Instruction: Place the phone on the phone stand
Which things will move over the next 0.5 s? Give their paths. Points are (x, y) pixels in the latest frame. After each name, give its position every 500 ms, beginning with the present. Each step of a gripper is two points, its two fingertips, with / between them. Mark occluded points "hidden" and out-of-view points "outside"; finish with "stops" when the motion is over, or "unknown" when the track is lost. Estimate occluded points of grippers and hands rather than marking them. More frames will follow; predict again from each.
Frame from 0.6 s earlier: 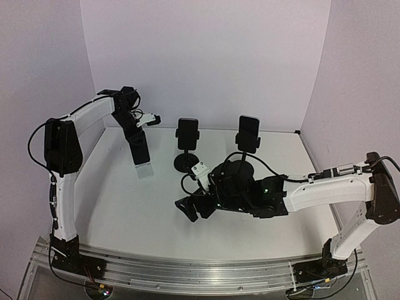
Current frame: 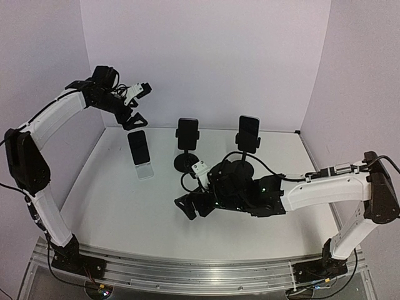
robot's left gripper: (138, 106)/(147, 124) (104, 140)/(124, 145)
robot's right gripper: (177, 201)/(199, 186) (244, 179)/(266, 183)

